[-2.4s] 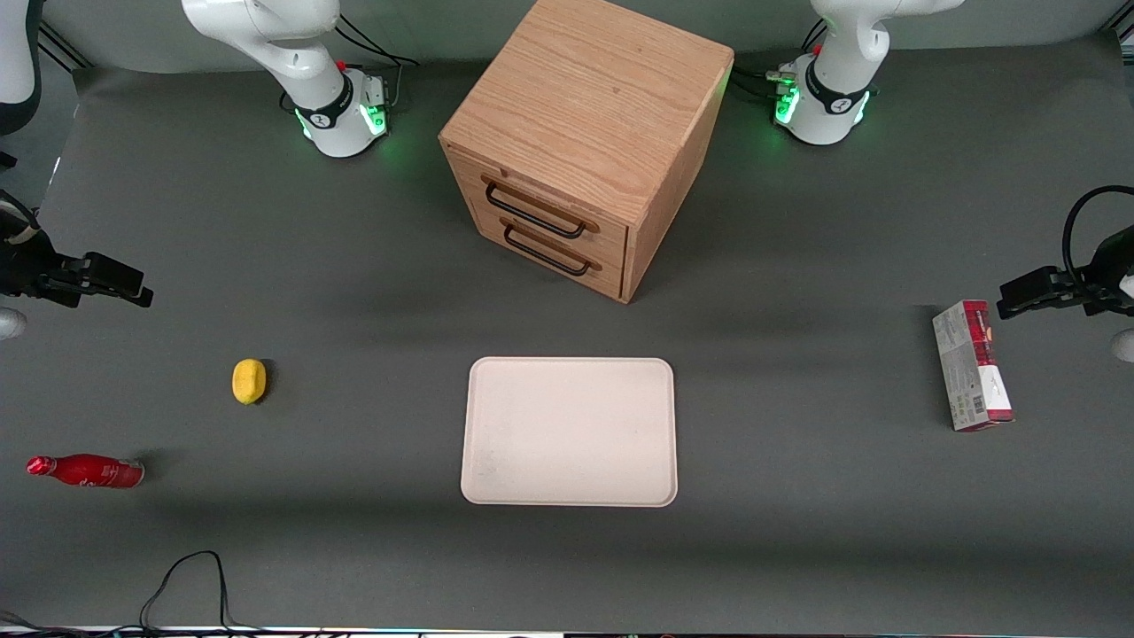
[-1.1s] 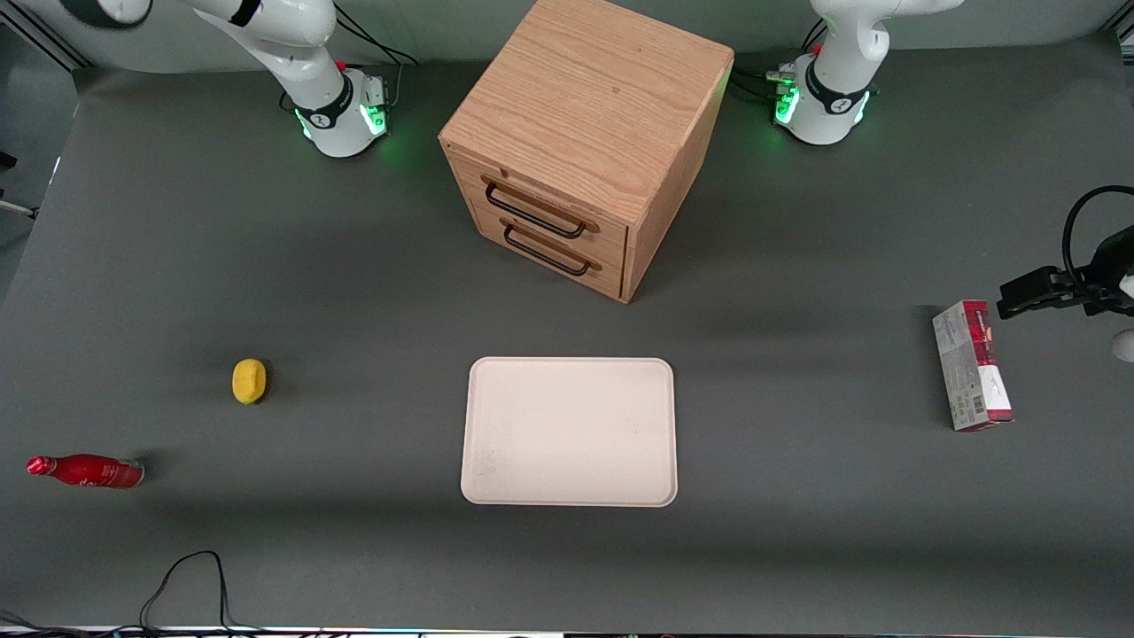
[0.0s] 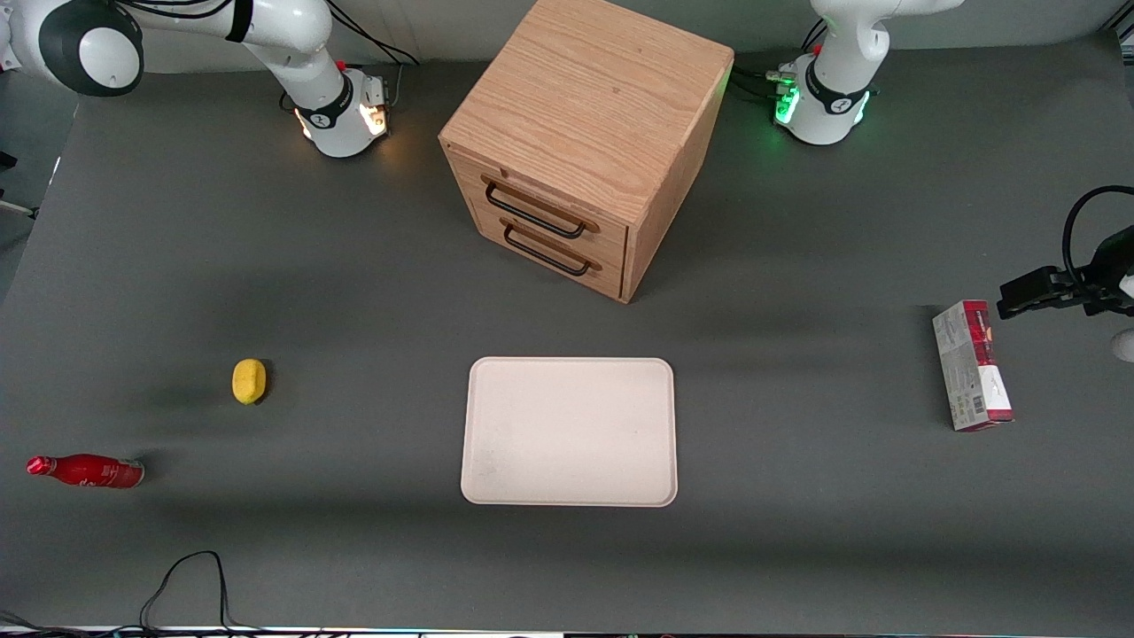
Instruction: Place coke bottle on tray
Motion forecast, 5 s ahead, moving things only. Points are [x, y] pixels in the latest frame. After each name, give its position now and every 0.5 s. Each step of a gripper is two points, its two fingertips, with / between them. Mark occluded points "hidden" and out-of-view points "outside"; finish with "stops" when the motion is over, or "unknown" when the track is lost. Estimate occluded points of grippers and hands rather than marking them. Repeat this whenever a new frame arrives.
red coke bottle: [90, 471] [90, 471] [90, 471] [90, 471] [90, 471] [90, 471] [78, 464] [57, 450] [35, 437] hidden hidden
gripper: outside outside/[7, 421] outside/[44, 445] [23, 472]/[76, 465] [26, 471]/[78, 465] [32, 467]/[75, 462] [50, 465]/[68, 462] [51, 461]/[70, 457] outside/[6, 425] outside outside

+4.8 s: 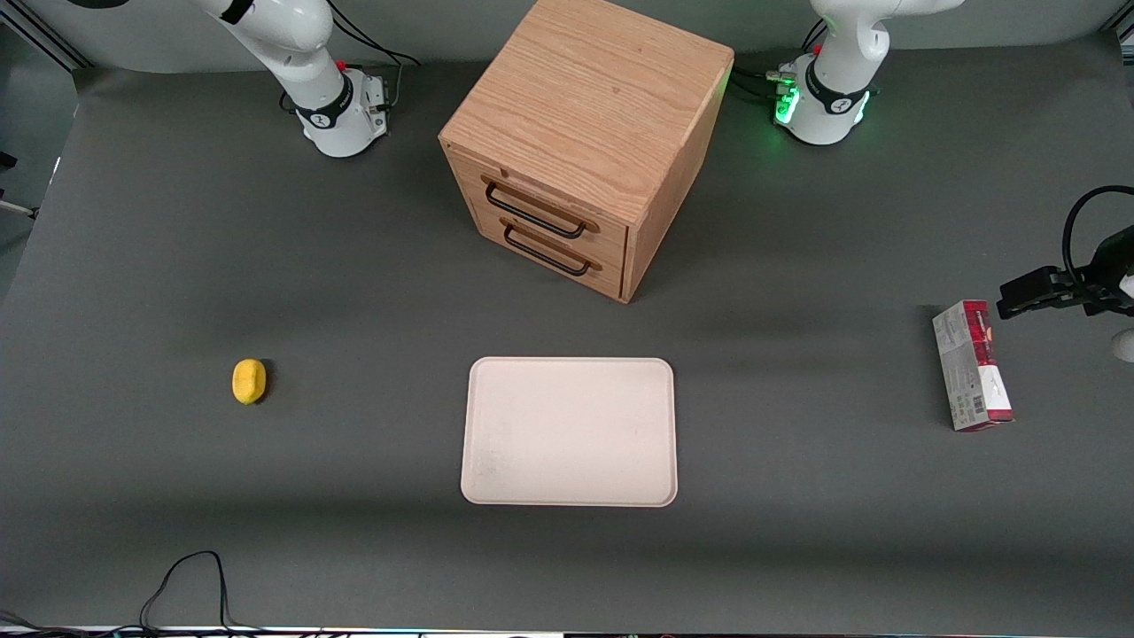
red coke bottle: hidden [103, 324] [337, 330] [454, 360] [479, 419] [491, 452] stops
gripper: outside [54, 304]/[84, 297] [342, 315]/[368, 311] [443, 317]/[468, 314] [462, 403]/[483, 402] [478, 439]/[497, 437] [474, 441]/[494, 439] [456, 438]/[510, 433] [404, 378]/[470, 373] [303, 294]/[376, 294] [149, 273]/[220, 276]

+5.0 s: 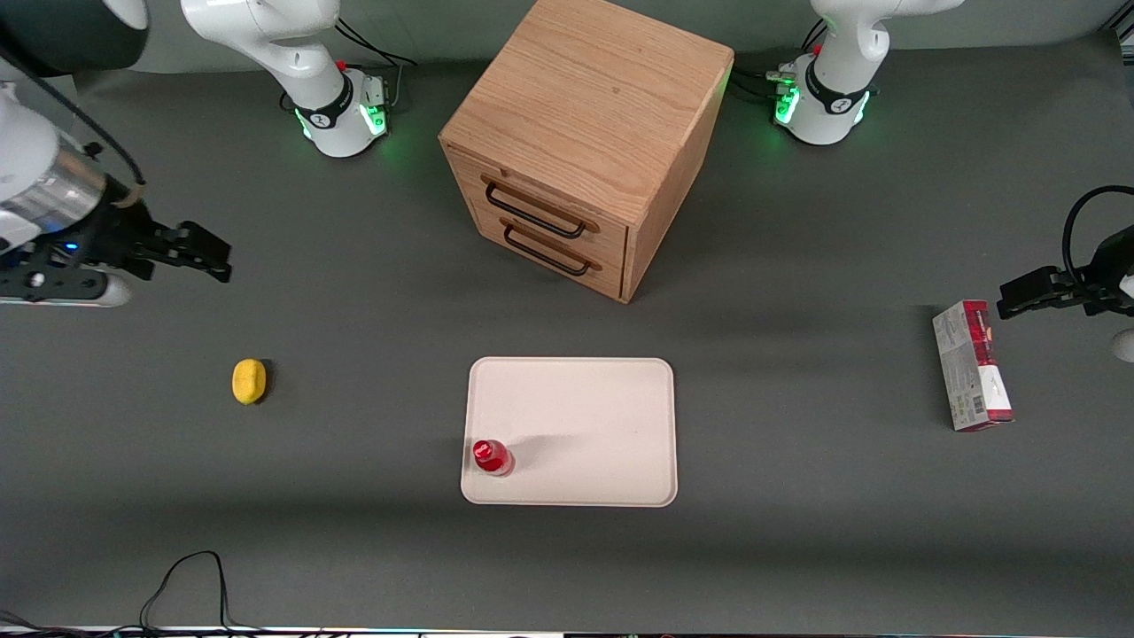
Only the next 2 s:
gripper: [156, 274]/[227, 276] [108, 285]/[177, 285] [94, 284]/[163, 285] [90, 284]/[158, 286] unknown

